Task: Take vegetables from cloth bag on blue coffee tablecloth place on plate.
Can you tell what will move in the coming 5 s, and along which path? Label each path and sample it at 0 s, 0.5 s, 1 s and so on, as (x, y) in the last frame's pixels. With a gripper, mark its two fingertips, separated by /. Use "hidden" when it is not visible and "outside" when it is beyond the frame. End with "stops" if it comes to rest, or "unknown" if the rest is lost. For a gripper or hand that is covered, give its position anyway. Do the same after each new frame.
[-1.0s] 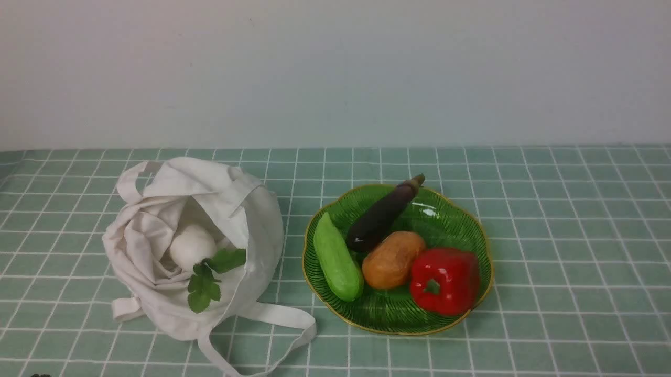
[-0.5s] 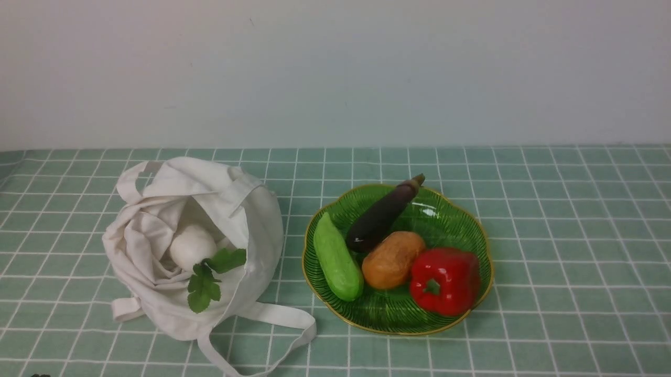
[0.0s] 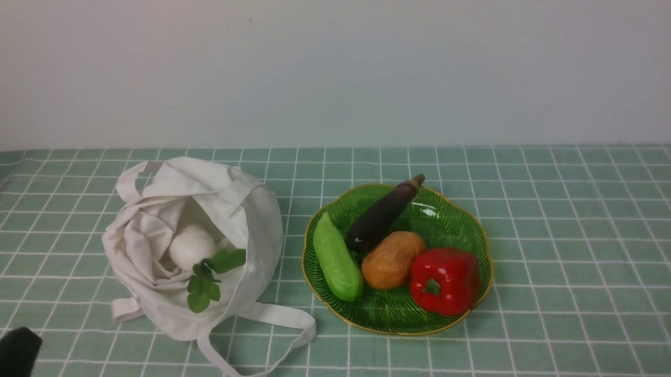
white radish with green leaves: (194, 246) (194, 246) (194, 246) (194, 246) (195, 247) (188, 249) (235, 224) (349, 248) (430, 264) (410, 284) (400, 291)
robot's left gripper: (34, 343)/(34, 343) (43, 265)/(43, 265) (171, 277)/(174, 277) (171, 271)/(209, 269) (205, 281)/(216, 280) (206, 273)/(206, 273) (201, 227)/(201, 227) (358, 248)/(358, 248) (423, 254)/(423, 254) (408, 257)/(408, 257) (374, 250)/(389, 252)

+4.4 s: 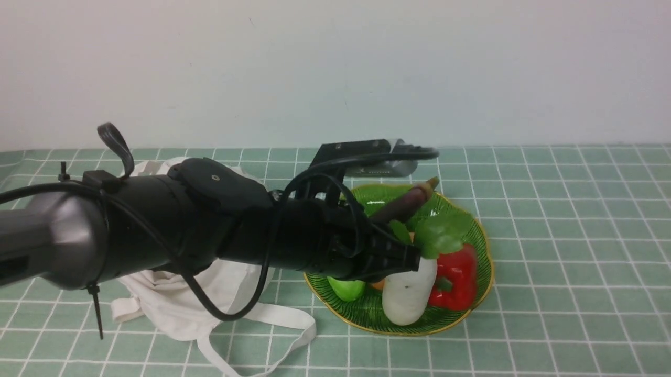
white radish with green leaves: (412, 283) (402, 289) (392, 296) (384, 302) stops
robot's left gripper: (412, 261)/(412, 261) (380, 253)/(389, 254) (347, 238)/(384, 240) (295, 186)/(326, 189) (76, 149)/(76, 149) outside outside (6, 349)/(6, 349) outside stops

